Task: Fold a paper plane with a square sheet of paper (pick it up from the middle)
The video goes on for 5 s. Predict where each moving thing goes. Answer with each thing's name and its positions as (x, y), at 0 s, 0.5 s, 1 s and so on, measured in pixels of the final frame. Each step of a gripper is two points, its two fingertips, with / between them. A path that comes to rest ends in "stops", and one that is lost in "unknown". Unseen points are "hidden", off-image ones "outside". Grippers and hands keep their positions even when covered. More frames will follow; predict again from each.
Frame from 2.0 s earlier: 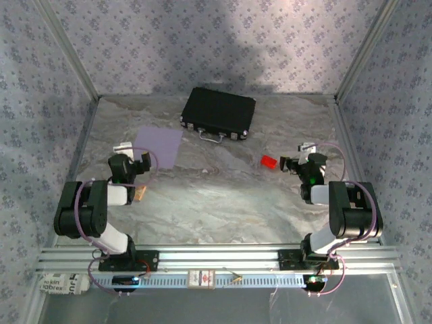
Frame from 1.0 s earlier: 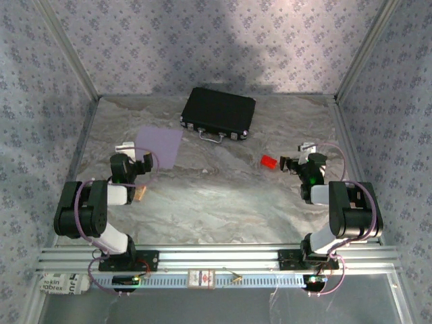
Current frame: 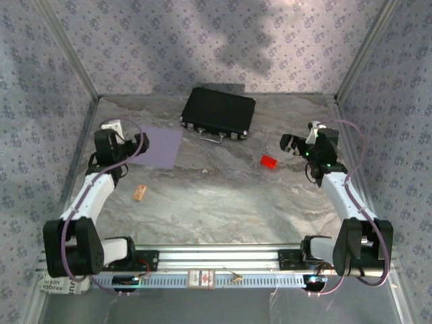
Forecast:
purple square sheet of paper: (156, 146) (157, 147) (158, 148) (165, 154) (176, 164) (187, 174) (191, 178) (196, 180) (210, 189) stops
robot's left gripper: (121, 143)/(143, 136) (149, 148)/(167, 141) (158, 153)/(176, 145) (169, 165)/(188, 157) (192, 183)/(212, 176) (180, 162)/(202, 161) (186, 169)/(205, 166) (190, 176)/(209, 172) (205, 187)/(226, 184) (201, 179)/(223, 178) (197, 186)/(219, 186)
robot's right gripper: (285, 138)/(305, 144) (264, 148)/(281, 155) (257, 157)/(275, 165) (259, 158)/(277, 167) (263, 158)/(281, 168) (262, 159)/(281, 169) (259, 162)/(278, 172) (261, 164)/(280, 174) (263, 168)/(282, 177) (261, 167)/(280, 175) (256, 168)/(275, 176)

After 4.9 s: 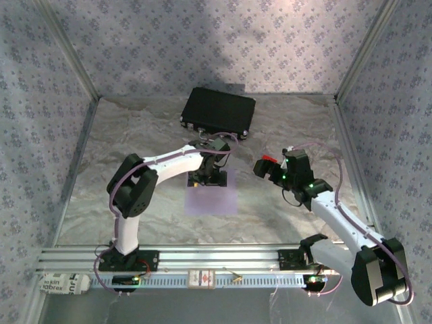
robot's left gripper: (198, 185)/(220, 186) (198, 188)/(221, 188) (199, 190)/(221, 189) (199, 190)/(222, 189) (199, 189)/(222, 189) (200, 190)/(222, 189) (200, 190)/(222, 189) (200, 190)/(222, 189) (200, 190)/(222, 190) (202, 190)/(221, 189) (207, 190)/(218, 190)

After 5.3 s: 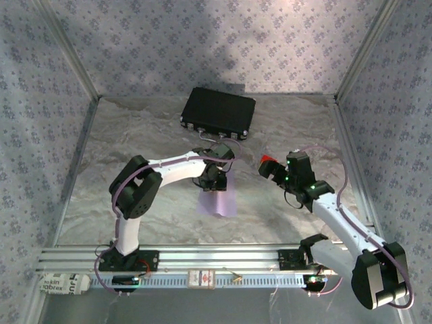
purple square sheet of paper: (217, 192) (227, 186) (237, 179) (233, 186) (229, 189) (226, 189) (226, 188) (225, 190) stops
robot's left gripper: (214, 190)/(221, 189) (233, 182)/(238, 180) (233, 179)/(238, 175) (229, 187)/(234, 184) (219, 189)/(229, 185) (212, 186)/(223, 183) (212, 184)/(222, 182) (209, 190)/(220, 188) stops
robot's right gripper: (263, 168)/(282, 179) (271, 164)/(288, 176) (270, 162)/(287, 174) (263, 165)/(281, 174) (261, 167)/(279, 175) (259, 167)/(277, 175) (259, 168)/(276, 175) (259, 168)/(276, 175) (254, 172)/(268, 178) (246, 174)/(256, 178) (235, 184)/(238, 185)

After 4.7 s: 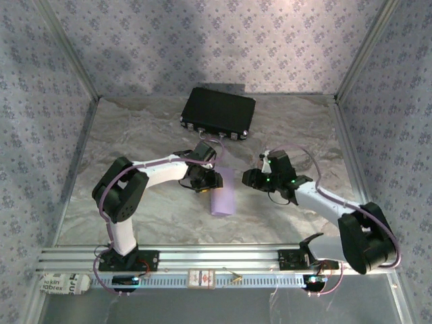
robot's right gripper: (242, 179)/(249, 181) (230, 184)/(232, 185) (230, 189)/(231, 189) (230, 189)/(231, 189) (230, 189)/(231, 189) (230, 188)/(231, 189) (231, 183)/(233, 184) (243, 176)/(246, 178) (245, 176)/(248, 178) (246, 177)/(250, 179) (250, 177)/(253, 179)

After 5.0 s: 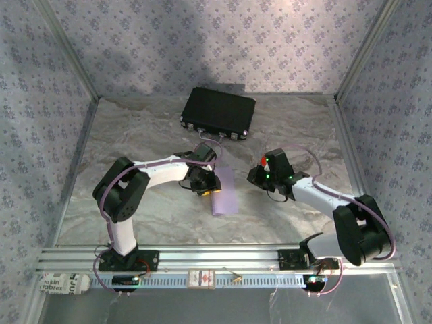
robot's left gripper: (210, 192)/(217, 190) (210, 193)/(218, 190) (210, 193)/(219, 190) (210, 193)/(219, 190) (210, 193)/(219, 190) (210, 193)/(219, 191) (211, 192)/(220, 189) (220, 180)/(222, 179) (220, 186)/(221, 186) (215, 190)/(215, 190) (218, 182)/(219, 181)
robot's right gripper: (249, 177)/(253, 179) (271, 178)/(274, 181) (263, 181)/(267, 184) (250, 181)/(254, 183) (233, 184)/(235, 184) (227, 189)/(227, 189) (228, 190)/(229, 190) stops

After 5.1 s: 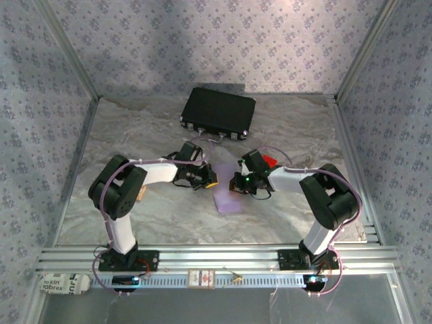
robot's left gripper: (217, 183)/(217, 183) (215, 184)/(216, 183) (215, 179)/(216, 179) (215, 176)/(216, 176) (214, 175)/(214, 174) (217, 168)/(218, 168) (217, 170)/(217, 170) (212, 163)/(213, 163) (211, 159)/(213, 158) (223, 187)/(225, 186) (219, 195)/(220, 195)

